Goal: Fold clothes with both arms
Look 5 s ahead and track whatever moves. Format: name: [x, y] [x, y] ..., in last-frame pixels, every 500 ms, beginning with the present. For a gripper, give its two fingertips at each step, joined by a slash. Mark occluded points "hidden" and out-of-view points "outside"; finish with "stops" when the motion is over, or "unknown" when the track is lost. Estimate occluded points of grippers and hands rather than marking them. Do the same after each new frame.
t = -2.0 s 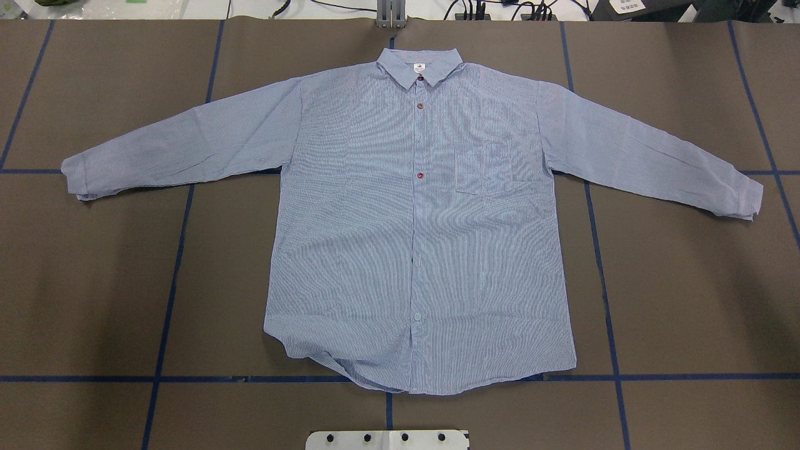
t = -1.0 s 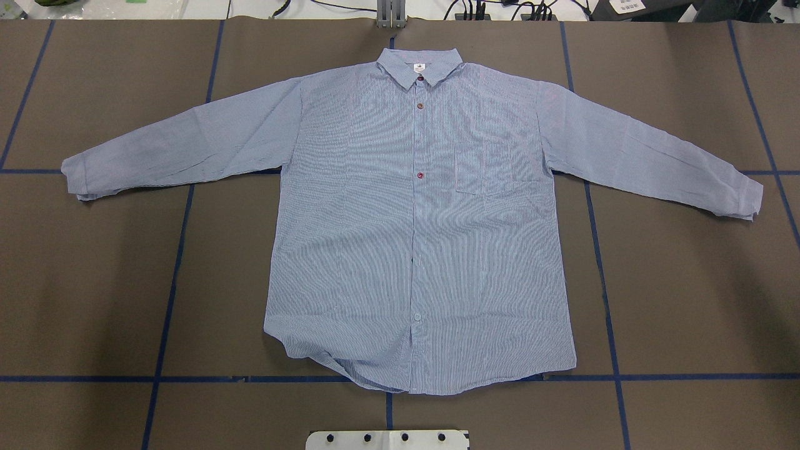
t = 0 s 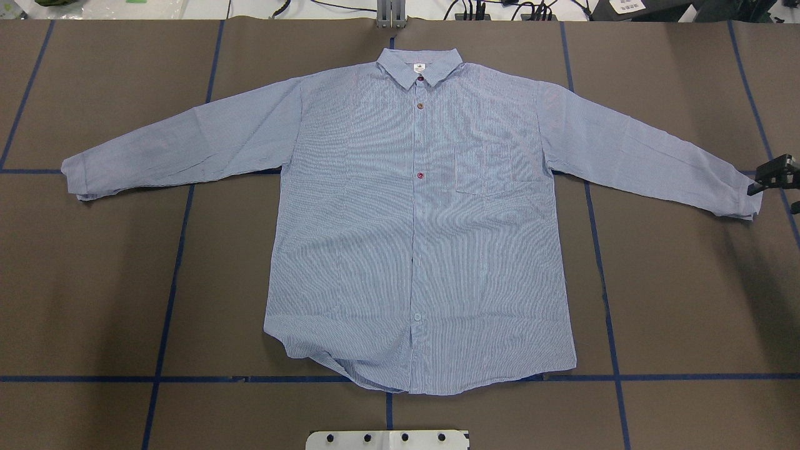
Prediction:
blue striped shirt: [416, 212] [416, 212] [416, 212] [416, 212] [416, 212] [415, 212] [408, 213] [399, 214] [392, 216] stops
robot's right gripper: [752, 191]/[794, 208] [744, 195]/[782, 211] [734, 199]/[770, 214] [735, 204]/[766, 216] [743, 209]/[756, 215] [738, 200]/[738, 200] [653, 143]/[653, 143] [521, 104]/[521, 104] [398, 101]/[398, 101] [345, 116]/[351, 120] [314, 116]/[348, 138]

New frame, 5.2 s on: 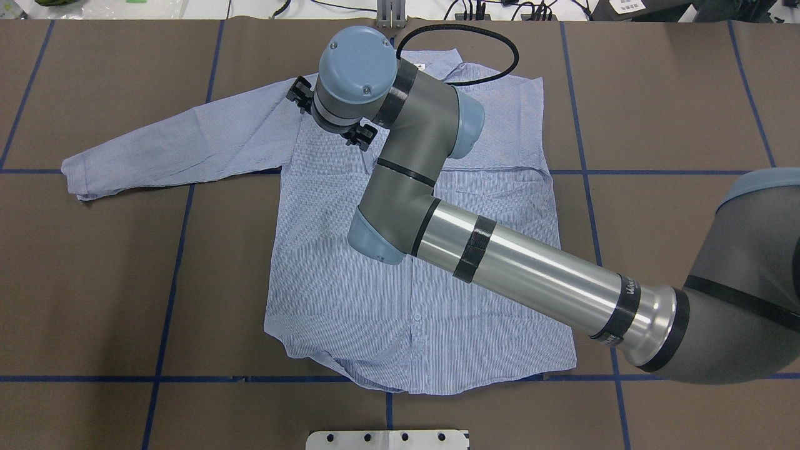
blue striped shirt: [390, 216] [390, 216] [390, 216] [390, 216] [390, 216] [390, 216] [396, 216] [407, 221] [418, 227] stops
robot's left gripper: outside outside [15, 168]/[54, 162] [43, 168]/[76, 161] [61, 175]/[84, 171] [78, 171]/[79, 171] [139, 123]/[139, 123] [317, 113]/[318, 113] [442, 96]/[443, 96] [479, 80]/[479, 80] [489, 94]/[502, 83]
robot's right gripper: [308, 110]/[350, 139] [379, 106]/[419, 136] [454, 102]/[494, 130] [468, 100]/[508, 129] [470, 100]/[510, 129] [469, 100]/[509, 128] [497, 80]/[537, 110] [596, 68]/[640, 90] [644, 79]/[689, 99] stops

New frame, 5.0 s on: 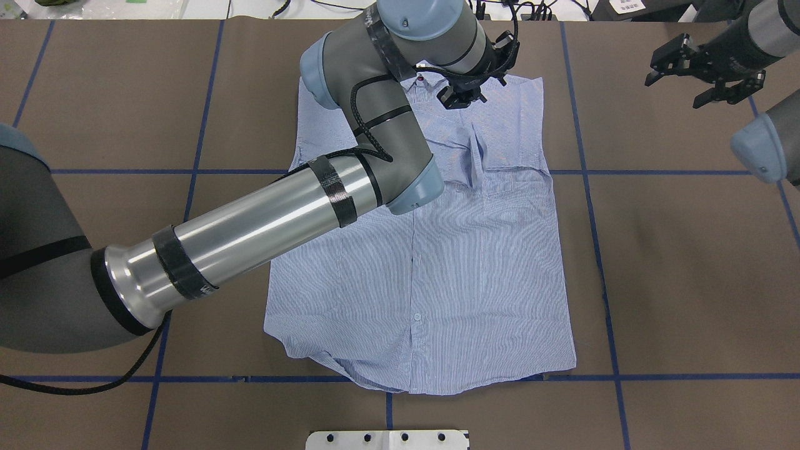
robot's left gripper: [489, 94]/[504, 81] [455, 118]/[491, 89] [342, 123]/[377, 101] [286, 111]/[320, 91] [282, 109]/[316, 89] [281, 108]/[316, 88] [280, 110]/[315, 90] [279, 110]/[313, 90] [269, 138]/[303, 118] [248, 263]/[281, 244] [261, 344]/[293, 324]
robot's right gripper: [648, 83]/[693, 103] [609, 122]/[654, 144] [564, 240]/[609, 269] [544, 334]/[587, 366] [553, 351]/[591, 377] [558, 354]/[584, 373] [557, 356]/[580, 372] [563, 359]/[574, 367] [568, 362]/[568, 363] stops

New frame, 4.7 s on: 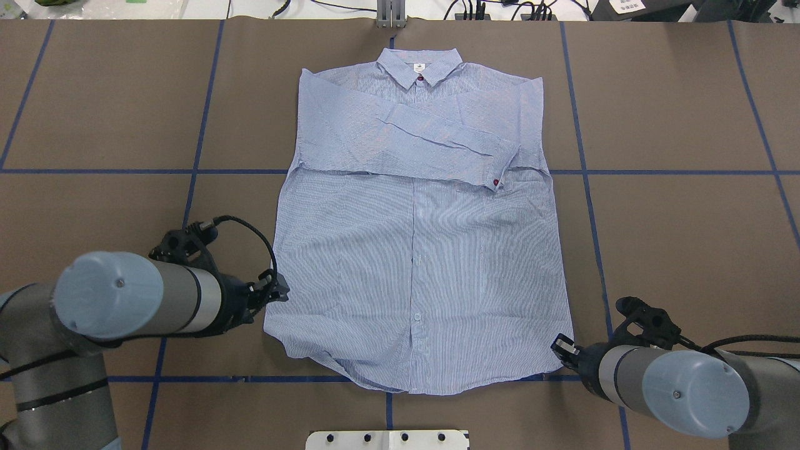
blue striped shirt: [419, 228] [419, 228] [419, 228] [419, 227] [419, 226] [419, 225] [422, 227] [423, 228] [421, 203] [419, 172] [418, 155]
robot's left gripper: [252, 310]/[284, 290] [268, 361]/[298, 342] [275, 367]/[302, 350] [282, 361]/[304, 348] [294, 345]/[294, 345] [283, 345]/[283, 345] [280, 366]/[280, 366] [282, 371]/[283, 370] [282, 247]/[283, 247] [265, 159]/[265, 159] [282, 102]/[282, 102]
robot's right gripper: [566, 359]/[566, 359] [568, 356]/[568, 357] [568, 353]/[569, 354] [569, 352]/[570, 352] [570, 352]/[570, 352] [579, 352]/[579, 353] [597, 355]/[598, 355] [595, 345]/[596, 345] [596, 260]/[596, 260] [581, 165]/[582, 165] [578, 113]/[578, 113]

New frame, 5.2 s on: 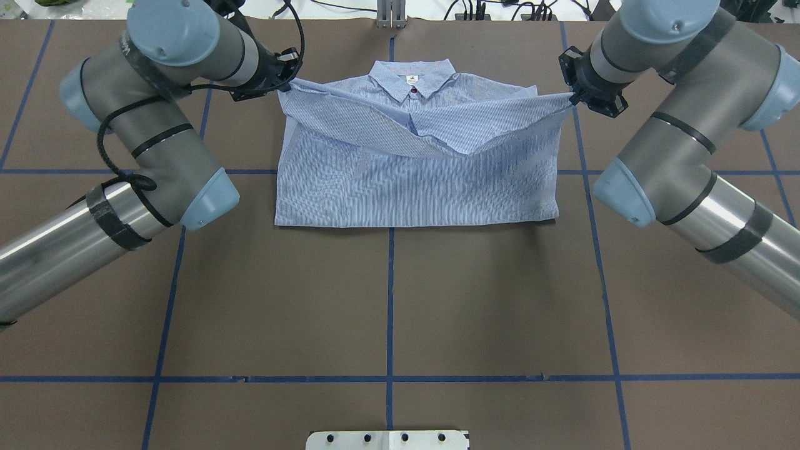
blue striped shirt: [418, 151] [414, 141] [413, 139] [414, 140] [414, 140] [414, 140] [414, 140] [414, 140] [414, 140] [431, 153] [457, 209]
robot's left gripper: [286, 86]/[286, 86] [289, 61]/[290, 61] [288, 56]/[293, 54] [270, 47]/[291, 37] [260, 56]/[282, 45] [254, 61]/[276, 50] [251, 63]/[273, 51] [250, 63]/[273, 51] [250, 64]/[273, 51] [250, 63]/[273, 51] [262, 89]/[285, 77]
robot's right gripper: [576, 101]/[576, 101] [561, 81]/[561, 81] [553, 81]/[554, 81] [543, 63]/[559, 78] [552, 100]/[572, 119] [547, 169]/[569, 190] [541, 179]/[564, 203] [531, 179]/[551, 205] [537, 190]/[542, 197] [558, 209]/[558, 209] [581, 343]/[581, 343]

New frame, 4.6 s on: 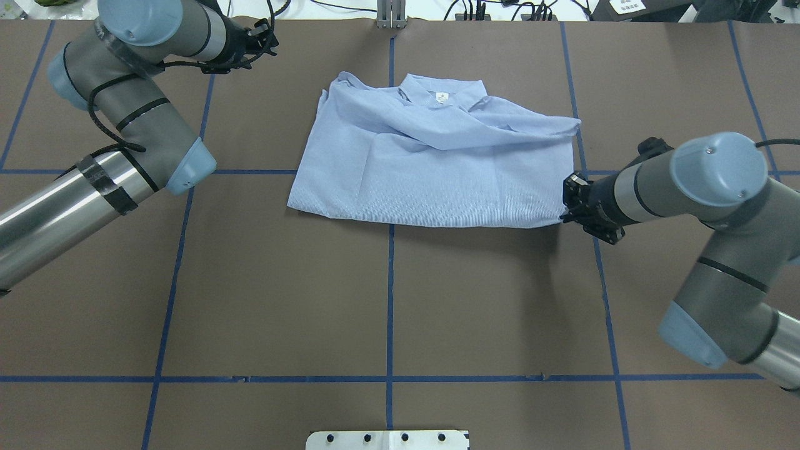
blue striped shirt: [435, 156] [462, 222] [490, 288] [514, 346] [514, 346] [514, 346] [514, 346] [514, 346] [508, 339] [474, 304] [432, 251]
robot's left gripper: [250, 64]/[273, 52] [268, 101]/[291, 87] [298, 172]/[322, 155] [317, 242]/[343, 223] [328, 283]/[354, 264] [341, 290]/[367, 273] [348, 288]/[372, 272] [355, 284]/[375, 272] [366, 270]/[367, 269] [343, 204]/[343, 204] [337, 115]/[337, 115]
robot's right gripper: [566, 223]/[566, 223] [585, 378]/[585, 378] outside [545, 379]/[594, 420] [538, 212]/[578, 255] [548, 184]/[587, 226] stops

